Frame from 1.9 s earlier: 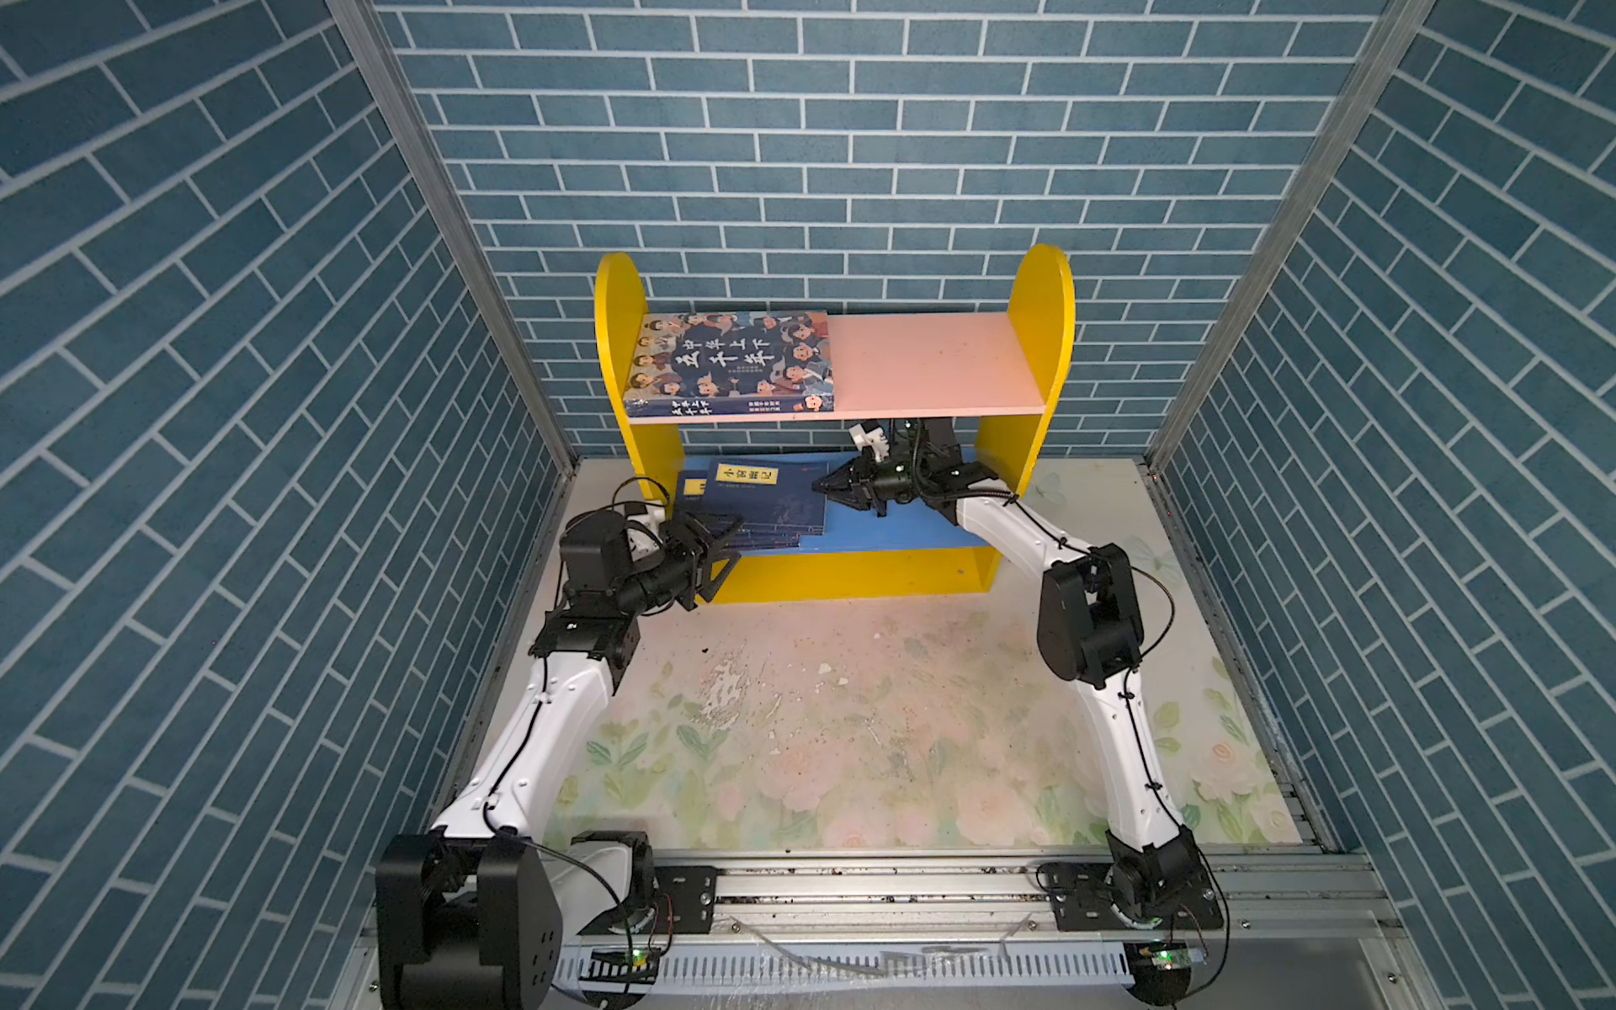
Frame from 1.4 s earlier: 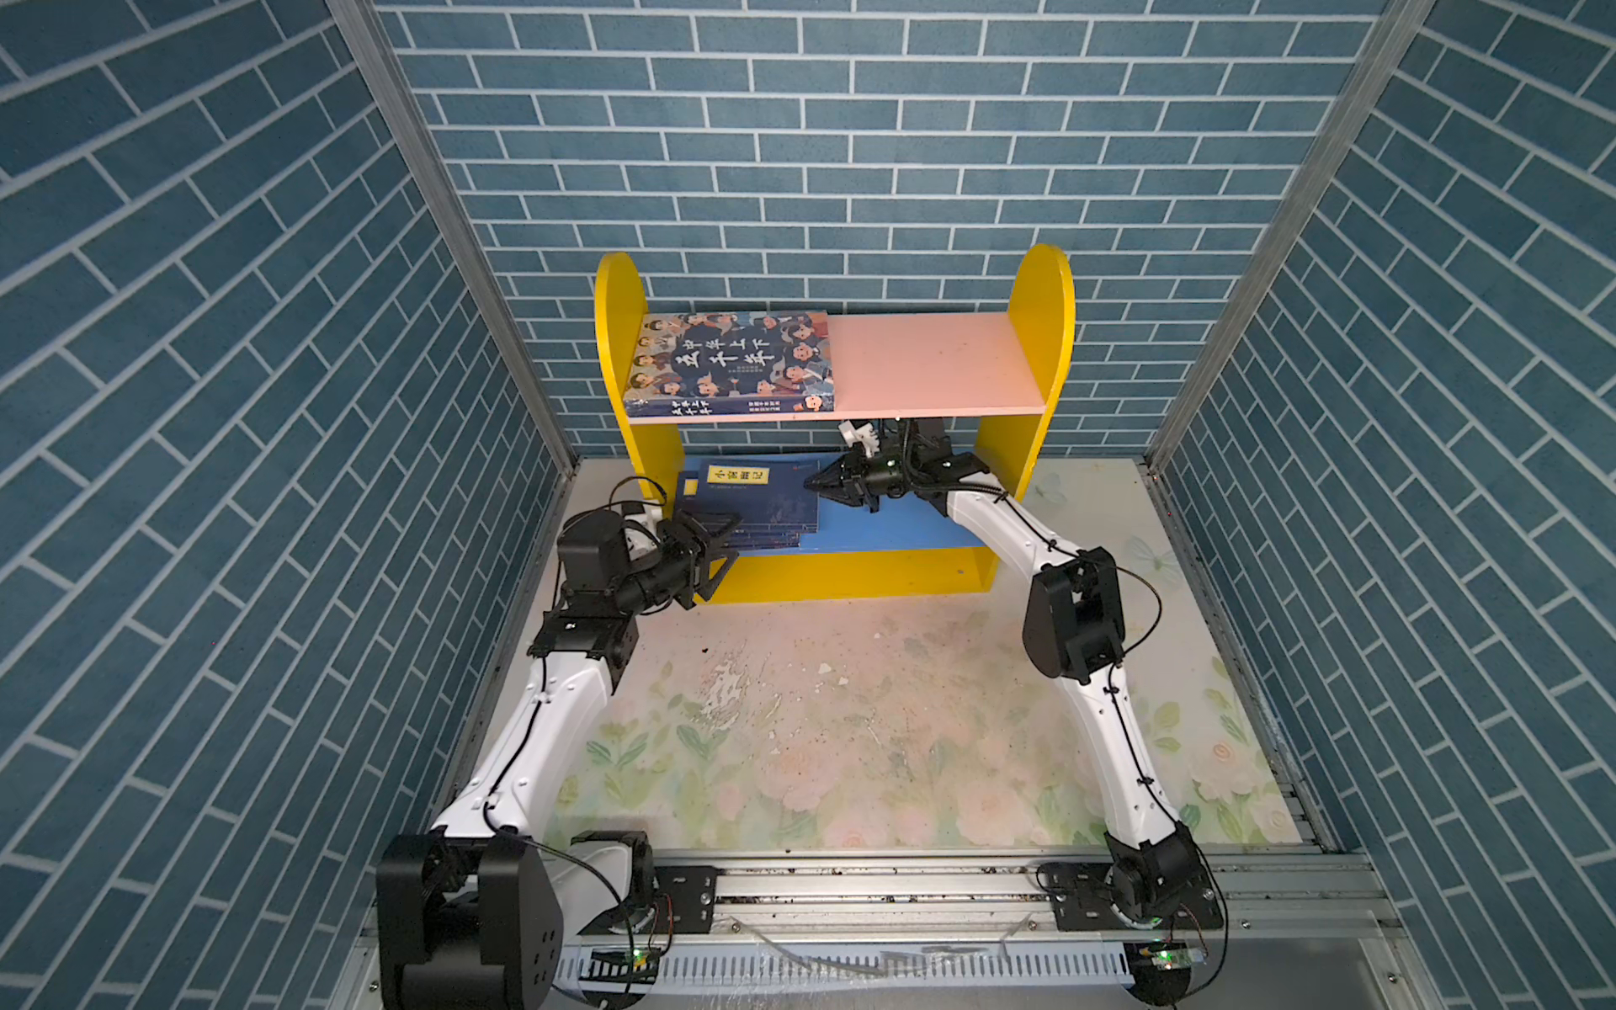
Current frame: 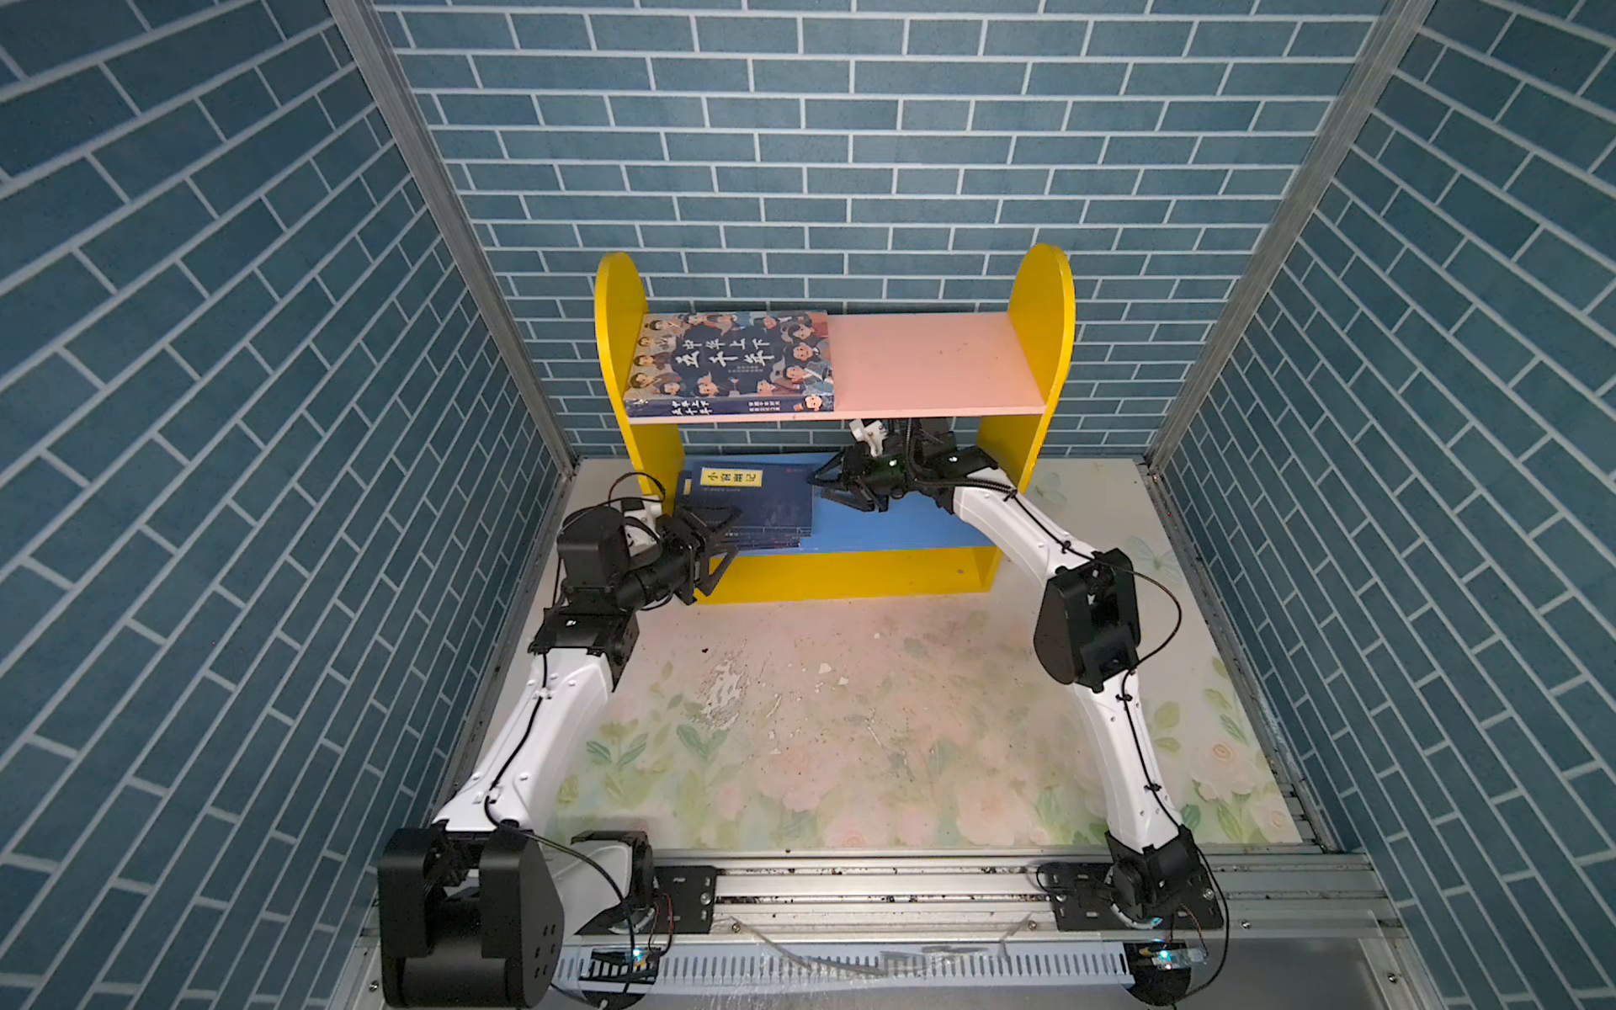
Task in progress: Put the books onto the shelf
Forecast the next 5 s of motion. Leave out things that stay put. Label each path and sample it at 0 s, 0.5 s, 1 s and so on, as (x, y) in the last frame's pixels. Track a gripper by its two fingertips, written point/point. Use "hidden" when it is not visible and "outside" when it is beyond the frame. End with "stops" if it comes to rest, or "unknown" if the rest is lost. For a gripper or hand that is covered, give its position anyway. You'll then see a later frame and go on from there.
robot's right gripper: (808, 479)/(820, 491) (805, 483)/(813, 491) (803, 490)/(806, 492) (797, 487)/(799, 489) (798, 488)/(803, 493) (802, 496)/(806, 500) (791, 502)/(794, 505) (793, 498)/(798, 501) (813, 524)/(818, 527) (775, 536)/(780, 539) (783, 547)/(788, 550)

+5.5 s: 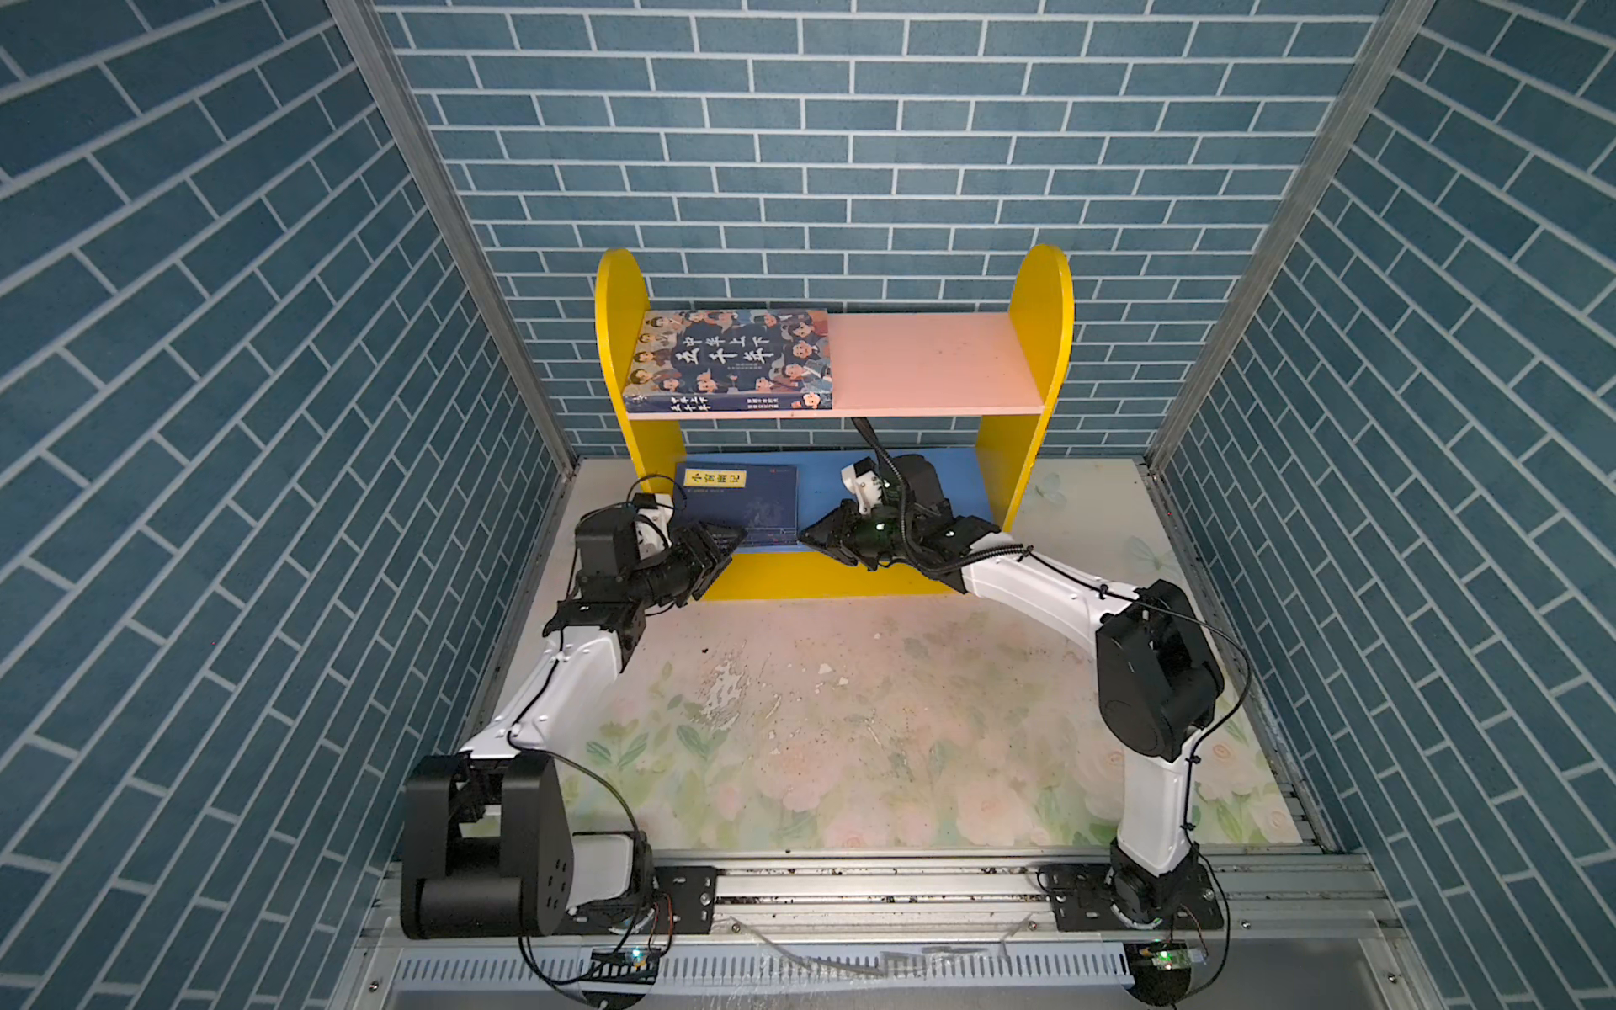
robot's left gripper: (730, 554)/(745, 531) (734, 553)/(749, 529) (735, 552)/(749, 528) (735, 552)/(749, 527) (735, 551)/(749, 526) (735, 551)/(748, 526) (725, 549)/(738, 524) (697, 555)/(715, 535) (663, 573)/(679, 548) (599, 578)/(632, 548) (588, 626)/(635, 603)
robot's right gripper: (798, 536)/(802, 539) (786, 533)/(790, 536) (777, 537)/(780, 540) (775, 538)/(778, 541) (775, 532)/(778, 535) (776, 532)/(779, 535) (776, 531)/(781, 536) (791, 532)/(799, 541) (785, 530)/(788, 534) (827, 571)/(845, 579) (929, 605)/(986, 599)

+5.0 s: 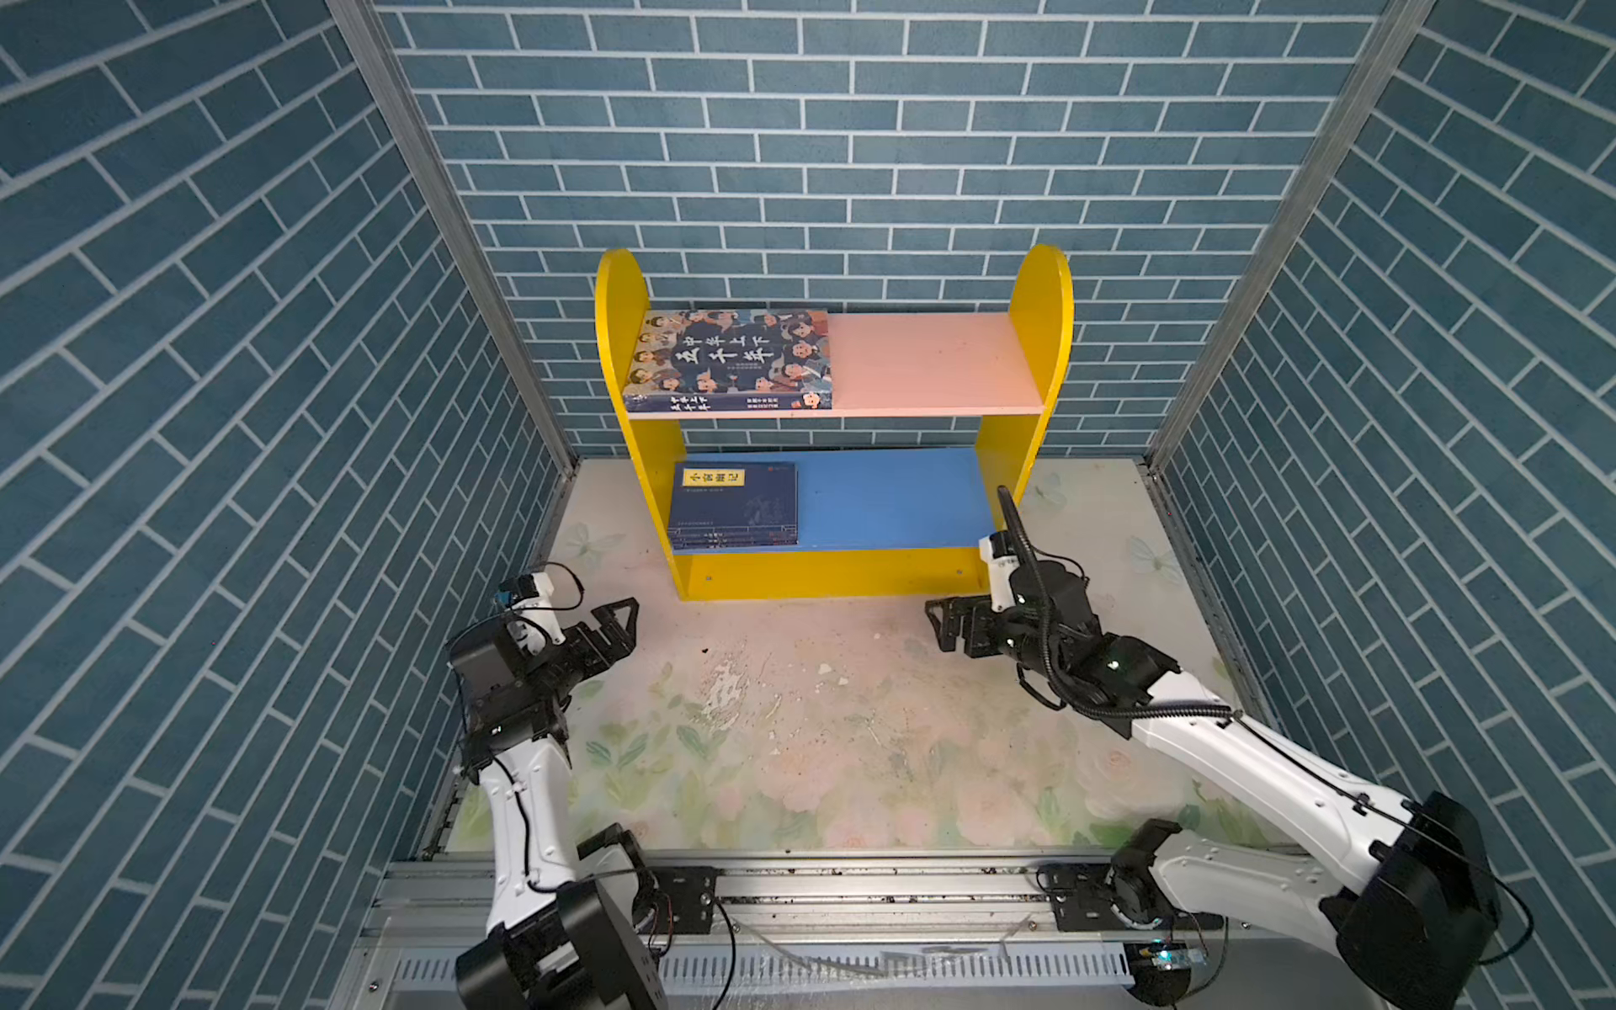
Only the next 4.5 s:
robot's left gripper: (588, 626)/(635, 603) (614, 631)/(663, 621) (623, 600)/(675, 598) (636, 598)/(693, 602) (647, 584)/(705, 590) (649, 590)/(707, 597) (662, 610)/(719, 622) (643, 579)/(703, 585) (642, 588)/(701, 592) (656, 616)/(714, 626)
robot's right gripper: (929, 605)/(986, 599) (1080, 581)/(1150, 596) (1107, 610)/(1172, 630) (1099, 609)/(1160, 626) (1089, 592)/(1147, 604) stops

